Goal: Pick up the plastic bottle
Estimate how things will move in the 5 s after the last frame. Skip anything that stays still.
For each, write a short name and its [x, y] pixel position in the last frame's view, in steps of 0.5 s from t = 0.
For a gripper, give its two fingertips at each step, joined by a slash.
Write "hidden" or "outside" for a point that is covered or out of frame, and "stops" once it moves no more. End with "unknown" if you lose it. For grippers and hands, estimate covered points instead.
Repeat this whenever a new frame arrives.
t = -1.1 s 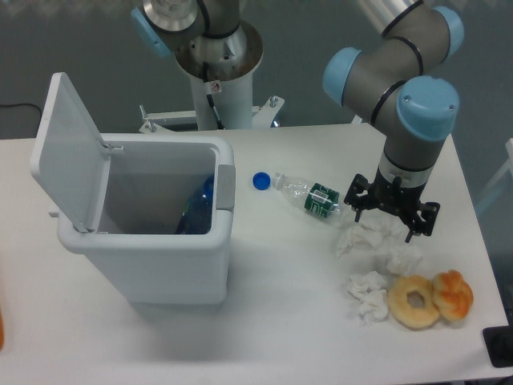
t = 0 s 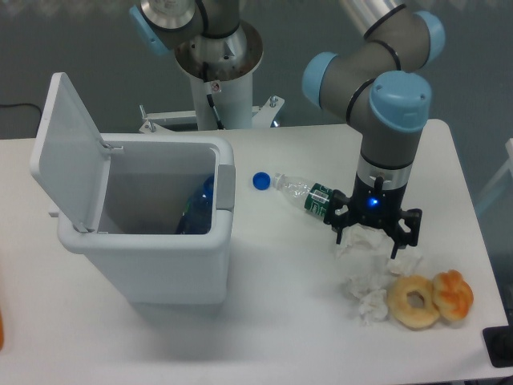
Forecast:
clear plastic bottle with green label: [311, 197] [311, 197] [311, 197] [311, 197] [311, 197] [311, 197] [311, 197] [311, 197] [310, 198] [308, 203] [316, 210]
gripper: [390, 251]/[340, 238] [379, 265]/[333, 247] [348, 262]/[317, 231] [336, 228]/[314, 194] [329, 211]/[315, 174] [325, 208]/[312, 171] [333, 215]/[320, 179] [331, 220]/[318, 184] [331, 218]/[320, 182] [330, 219]/[319, 186] [335, 216]/[327, 193]

